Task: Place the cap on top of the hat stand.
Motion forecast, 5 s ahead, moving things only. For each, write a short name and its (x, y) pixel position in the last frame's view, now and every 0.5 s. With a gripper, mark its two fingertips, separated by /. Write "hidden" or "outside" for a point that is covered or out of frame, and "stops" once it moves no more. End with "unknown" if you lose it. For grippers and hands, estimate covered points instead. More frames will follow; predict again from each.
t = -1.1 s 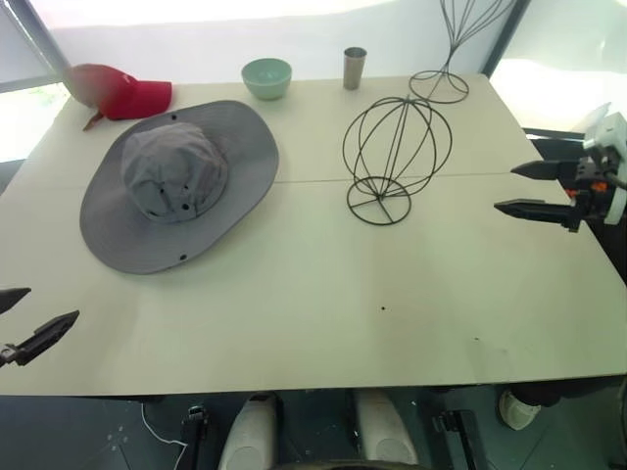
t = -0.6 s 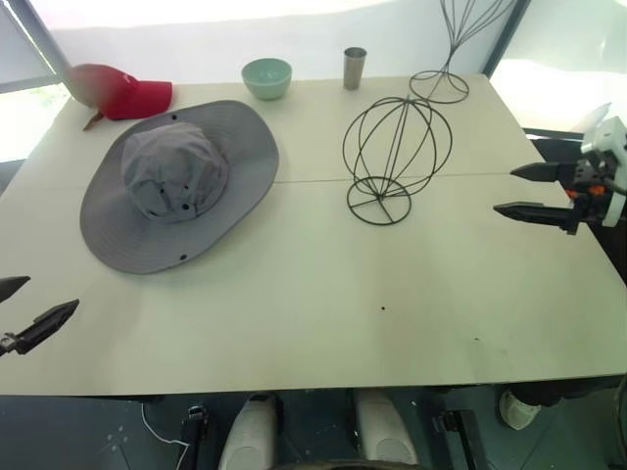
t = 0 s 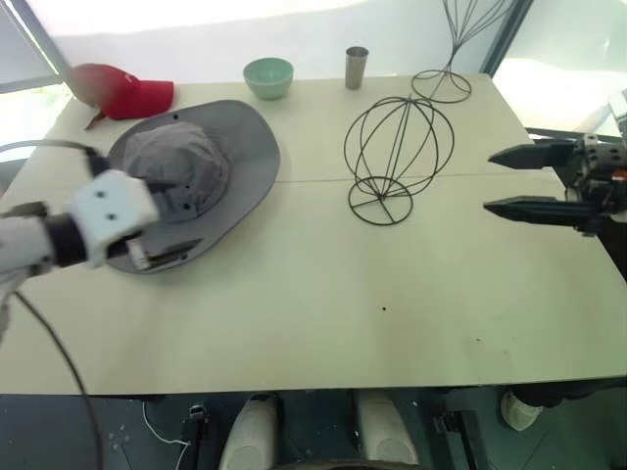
gray wide-brimmed hat: (179, 184) (181, 182) (180, 182) (167, 157) (246, 88) (403, 57) (436, 126) (425, 156) (421, 164) (405, 164) (395, 166)
left gripper: (178, 184)/(203, 239) (196, 192)/(218, 229) (182, 194)/(199, 217) (176, 168)/(182, 175) (231, 100)/(235, 107) (348, 84)/(349, 90) (372, 150)/(370, 156) (360, 174)/(358, 179) (353, 172)/(349, 184) (299, 154)/(292, 195) (244, 142)/(255, 201)
right gripper: (487, 160)/(482, 205) (484, 168)/(478, 225) (488, 164)/(477, 220) (493, 155)/(479, 209) (539, 136)/(531, 191) (601, 124)/(611, 182) (604, 142)/(618, 198) (582, 179)/(607, 229) (577, 185)/(596, 232) (570, 170)/(539, 217) (501, 157)/(478, 215)

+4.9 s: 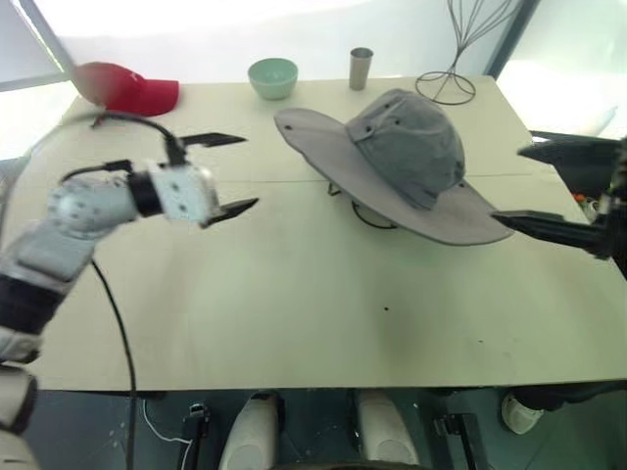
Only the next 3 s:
gray wide-brimmed hat: (397, 167) (386, 160) (382, 152) (398, 147) (395, 148) (401, 152) (407, 156)
left gripper: (248, 139)/(260, 199) (228, 155)/(236, 209) (213, 167)/(218, 214) (220, 172)/(225, 218) (224, 165)/(230, 211) (226, 162)/(233, 208) (235, 148)/(244, 191)
right gripper: (516, 152)/(489, 214) (440, 178)/(433, 217) (382, 202)/(391, 215) (405, 192)/(409, 200) (405, 203)/(409, 210) (413, 185)/(409, 225) (450, 201)/(441, 240)

